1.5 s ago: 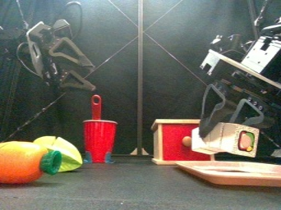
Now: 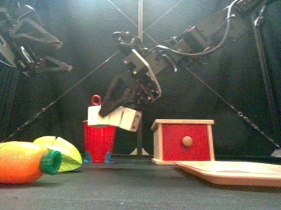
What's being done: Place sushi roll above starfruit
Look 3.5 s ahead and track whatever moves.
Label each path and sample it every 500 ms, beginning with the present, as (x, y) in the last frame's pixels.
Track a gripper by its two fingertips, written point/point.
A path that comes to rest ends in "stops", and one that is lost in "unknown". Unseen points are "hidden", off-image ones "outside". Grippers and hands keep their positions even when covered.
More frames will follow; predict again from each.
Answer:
wooden toy sushi roll: (114, 117) (100, 131) (89, 141) (84, 147) (84, 151) (84, 152) (83, 156) (83, 156)
robot's left gripper: (66, 62)/(53, 39) (64, 64)/(51, 41) (51, 66)/(30, 41) (49, 68)/(27, 43) (49, 68)/(27, 43) (48, 69)/(26, 44) stops
robot's right gripper: (108, 104)/(117, 111) (85, 120)/(96, 125) (83, 124)/(93, 129) (74, 134)/(85, 138) (77, 138)/(86, 141) (79, 139)/(87, 142) (78, 141)/(87, 144) (75, 137)/(86, 142)

